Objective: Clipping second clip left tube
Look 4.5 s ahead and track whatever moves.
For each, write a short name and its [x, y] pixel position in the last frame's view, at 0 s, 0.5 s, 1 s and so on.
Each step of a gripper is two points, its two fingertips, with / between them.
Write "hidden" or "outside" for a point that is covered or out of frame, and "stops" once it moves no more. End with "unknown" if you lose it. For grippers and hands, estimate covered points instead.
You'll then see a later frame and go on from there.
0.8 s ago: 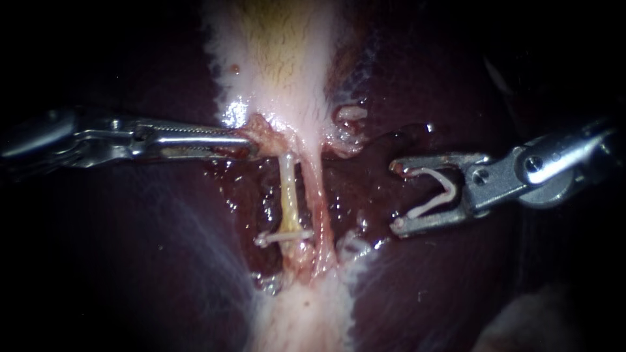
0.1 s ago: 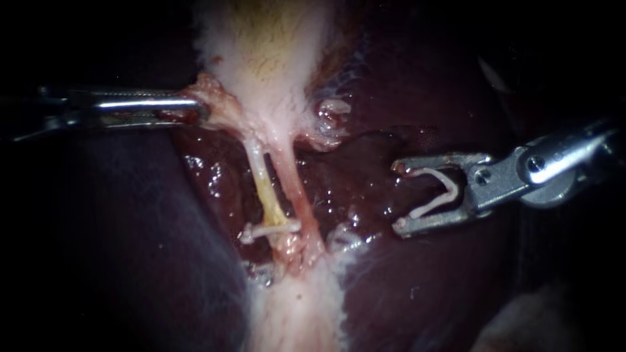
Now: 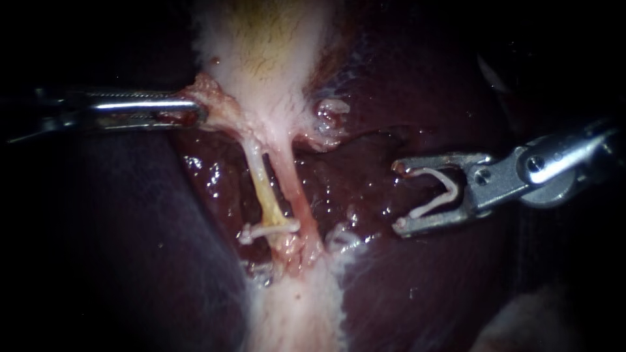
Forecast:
white surgical clip: [431, 193] [379, 229] [327, 233] [309, 228] [291, 224] [275, 221] [269, 240] [264, 261] [261, 262] [260, 255]
white surgical clip: [270, 231] [271, 233] [271, 233] [271, 233] [270, 233] [269, 235] [263, 245] [258, 259] stops
yellowish tube: [264, 190] [265, 193] [265, 193] [265, 193] [265, 193] [264, 194] [260, 201] [256, 212] stops
pink tube: [296, 196] [297, 198] [295, 198] [294, 198] [293, 198] [292, 199] [294, 202] [297, 208] stops
left gripper: [205, 108]/[203, 120] [209, 116]/[207, 129] [211, 118]/[209, 131] stops
right gripper: [393, 166]/[395, 229] [342, 207]/[339, 268] [292, 208]/[288, 269] [276, 207]/[273, 263] [260, 205]/[258, 257] [245, 205]/[243, 254] [236, 220]/[233, 273] [225, 243]/[227, 298] [223, 254]/[225, 291] [225, 257]/[226, 269]

